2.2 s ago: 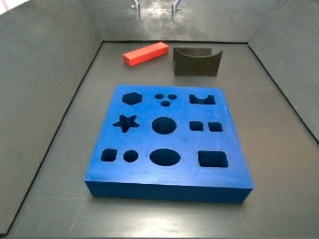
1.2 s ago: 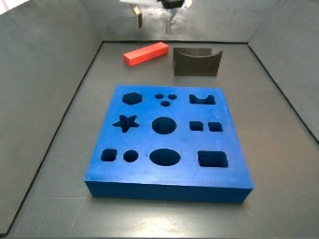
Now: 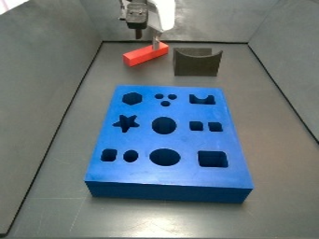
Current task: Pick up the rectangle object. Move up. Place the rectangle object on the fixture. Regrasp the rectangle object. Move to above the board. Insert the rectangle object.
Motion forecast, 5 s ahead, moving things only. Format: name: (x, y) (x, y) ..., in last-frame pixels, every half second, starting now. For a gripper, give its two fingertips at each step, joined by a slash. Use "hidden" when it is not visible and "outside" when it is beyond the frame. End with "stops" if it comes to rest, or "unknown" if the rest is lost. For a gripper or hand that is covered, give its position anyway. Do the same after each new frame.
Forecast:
red rectangular block: (146, 54) (146, 54) (146, 54) (147, 54) (148, 54) (148, 55) (148, 50) (148, 43) (148, 37) (149, 27) (149, 15)
gripper: (156, 49)/(141, 40) (154, 53)/(142, 43) (151, 59)/(143, 47) (148, 61)/(145, 54) (148, 60)/(146, 54) (148, 61)/(146, 55) (149, 58)/(147, 52) (149, 51)/(147, 45) (149, 42)/(147, 37) (150, 33)/(148, 28) (150, 21)/(147, 17)

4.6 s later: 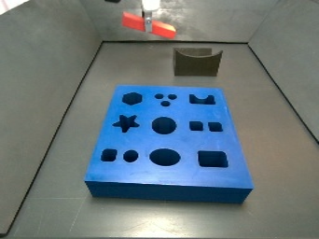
red rectangular block: (149, 25) (149, 13) (150, 4) (157, 9) (168, 15) (180, 12) (192, 6) (199, 6) (199, 11) (197, 17) (197, 35)
gripper: (150, 30)/(148, 26) (149, 18)/(147, 14) (149, 2)/outside (162, 16)/(154, 12) (177, 23)/(165, 20) (189, 23)/(175, 22) (204, 7)/(188, 8) (210, 5)/(195, 7) (211, 6)/(195, 7) (207, 20)/(191, 20) (204, 43)/(191, 43)

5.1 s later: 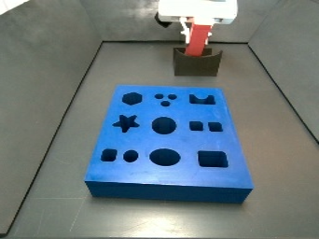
red rectangular block: (198, 39) (200, 39) (199, 49) stops
gripper: (205, 46)/(191, 46) (207, 46)/(194, 46) (219, 34)/(187, 34) (224, 9)/(190, 10) outside outside outside outside outside outside outside

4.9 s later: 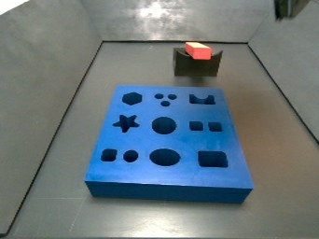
red rectangular block: (198, 51) (198, 51) (201, 50) (204, 48) (217, 29) (228, 6) hidden hidden hidden hidden hidden
gripper: outside (224, 22)/(189, 22) (219, 46)/(187, 47) (211, 55)/(197, 56) (227, 34)/(211, 34) (244, 8)/(225, 6) outside outside outside outside outside

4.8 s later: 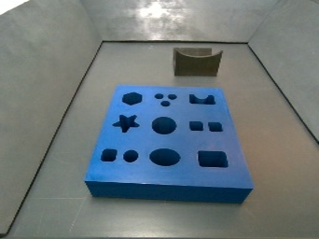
red rectangular block: hidden hidden (148, 2) (162, 8) (187, 17) (211, 26) (233, 35) (246, 47) (243, 79) (237, 98) (241, 97)
gripper: outside outside outside outside outside outside outside (277, 28)/(239, 26) (266, 74)/(230, 72) (259, 95)/(224, 94) (266, 90)/(231, 89)

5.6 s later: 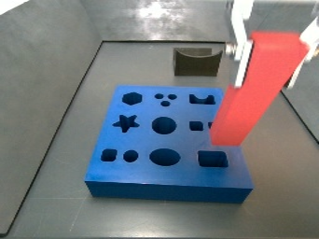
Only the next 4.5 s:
red rectangular block: (256, 90) (244, 107) (238, 114) (236, 115) (240, 113) (239, 117) (237, 122) (237, 123) (238, 132) (232, 139)
gripper: (279, 85)/(242, 84) (267, 110)/(234, 109) (258, 112)/(225, 110) (257, 113)/(223, 111) (265, 108)/(229, 106) (264, 110)/(228, 109) (260, 120)/(225, 119) (263, 121)/(227, 119) (260, 129)/(226, 127) (256, 129)/(226, 127)

